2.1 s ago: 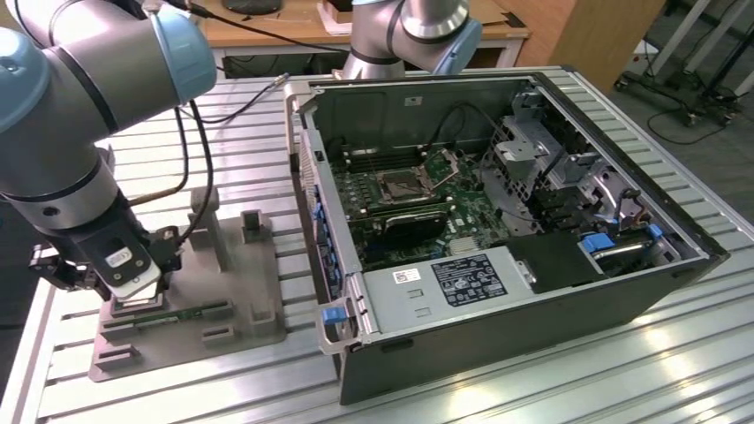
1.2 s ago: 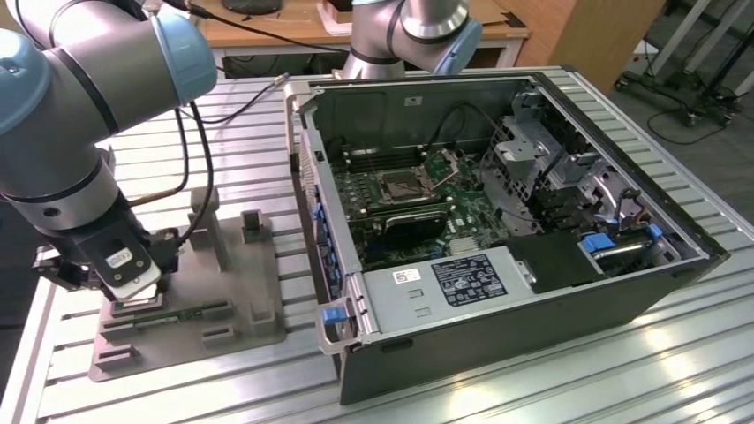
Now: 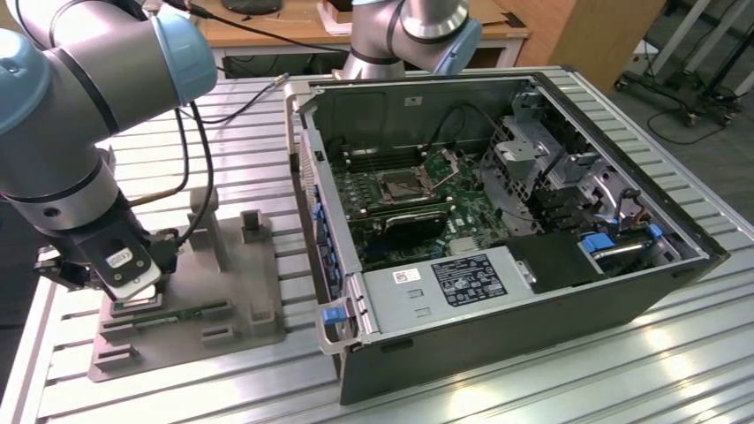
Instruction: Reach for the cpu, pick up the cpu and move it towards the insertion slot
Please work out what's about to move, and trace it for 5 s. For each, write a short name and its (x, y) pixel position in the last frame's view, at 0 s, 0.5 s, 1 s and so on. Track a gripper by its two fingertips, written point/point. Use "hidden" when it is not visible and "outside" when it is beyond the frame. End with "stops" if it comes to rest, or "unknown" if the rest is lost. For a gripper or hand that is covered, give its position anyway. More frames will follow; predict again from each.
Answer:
silver CPU chip: (138, 291) (137, 290) (137, 289) (136, 287) (134, 285) (133, 284) (132, 282) (131, 281) stops
gripper: (184, 326)/(147, 333) (184, 325)/(147, 333) (183, 324)/(146, 331) (182, 322)/(145, 329) (181, 319)/(143, 327) (181, 318)/(143, 325) (180, 318)/(142, 325) (180, 317)/(142, 324) stops

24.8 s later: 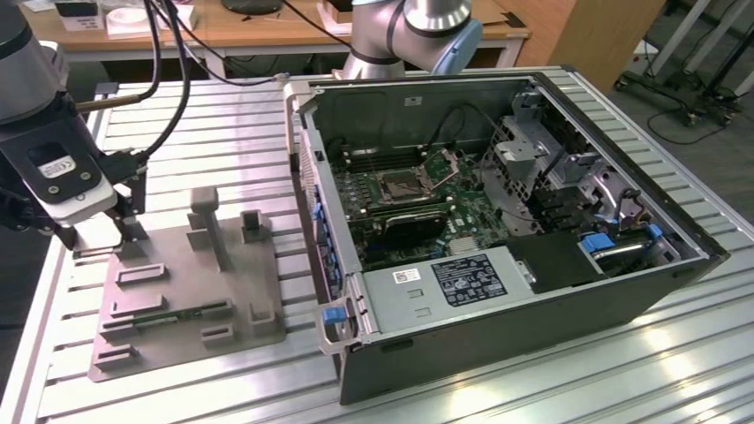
silver CPU chip: (97, 234) (95, 232) (94, 230) (93, 229) (93, 229) (92, 228) (91, 226) (89, 224) stops

